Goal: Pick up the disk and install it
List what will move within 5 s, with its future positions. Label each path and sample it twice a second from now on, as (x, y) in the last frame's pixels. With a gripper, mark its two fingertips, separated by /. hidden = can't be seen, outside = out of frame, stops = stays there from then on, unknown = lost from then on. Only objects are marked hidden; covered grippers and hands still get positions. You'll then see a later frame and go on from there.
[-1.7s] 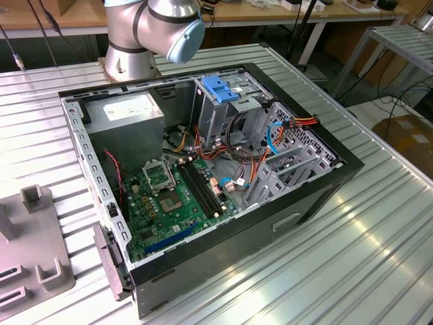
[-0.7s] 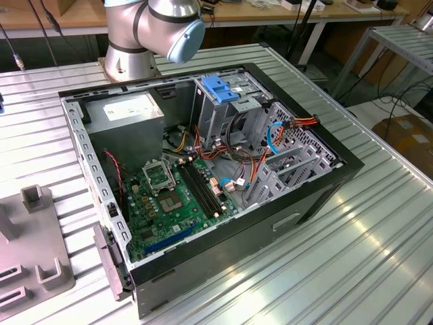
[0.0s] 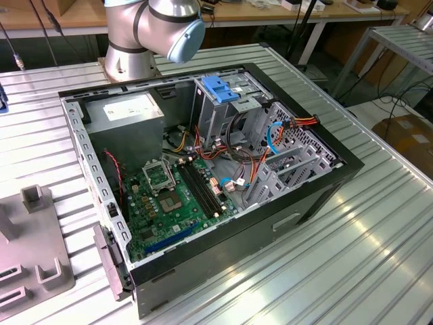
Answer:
hard disk in blue caddy: (3, 100) (4, 97) (5, 94) (6, 90) (8, 85) (9, 81) (10, 76) (11, 72) (12, 69) (14, 66) (15, 64)

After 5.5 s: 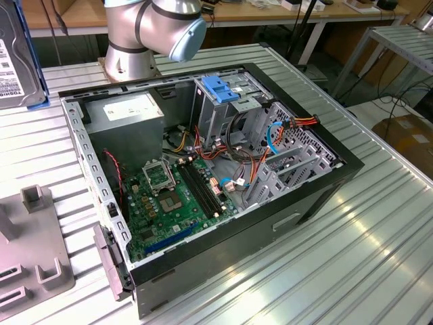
hard disk in blue caddy: (16, 61) (18, 59) (19, 57) (21, 56) (23, 55) (26, 55) (27, 55) (29, 55) (31, 55) stops

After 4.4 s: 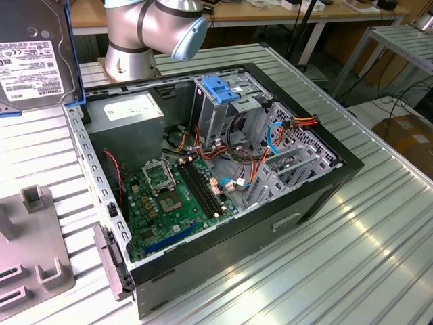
hard disk in blue caddy: (32, 55) (34, 55) (37, 55) (39, 55) (42, 55) (45, 56) (50, 56) (55, 56) (59, 57) (64, 57) (70, 58)
gripper: outside outside outside outside/(2, 41) (4, 28)/(7, 41) (8, 29)/(12, 42) (13, 29)/(17, 42) (19, 30)/(23, 43) (24, 32)/(28, 45) (34, 33)/(39, 46) (46, 34)/(51, 47)

